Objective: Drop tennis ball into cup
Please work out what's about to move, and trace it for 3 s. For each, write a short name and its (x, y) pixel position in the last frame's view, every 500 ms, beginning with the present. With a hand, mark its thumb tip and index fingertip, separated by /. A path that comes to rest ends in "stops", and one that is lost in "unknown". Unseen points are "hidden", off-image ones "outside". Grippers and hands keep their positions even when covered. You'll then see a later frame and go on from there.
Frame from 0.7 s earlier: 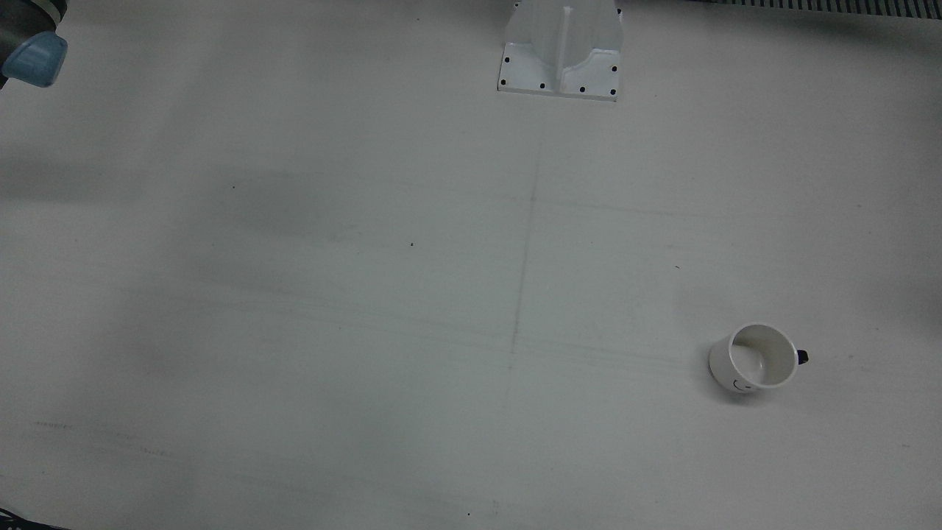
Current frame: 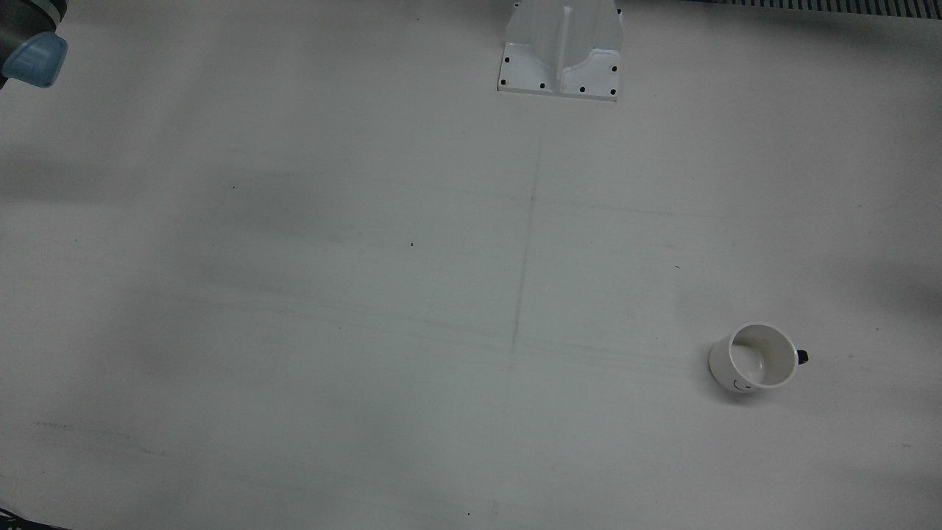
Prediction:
yellow tennis ball: hidden hidden (820, 336) (792, 346) (765, 356) (749, 364) (749, 367)
robot hand: outside outside (811, 310)/(792, 344) (838, 325)/(825, 401) (865, 340)/(859, 458) (880, 349)/(877, 490) outside

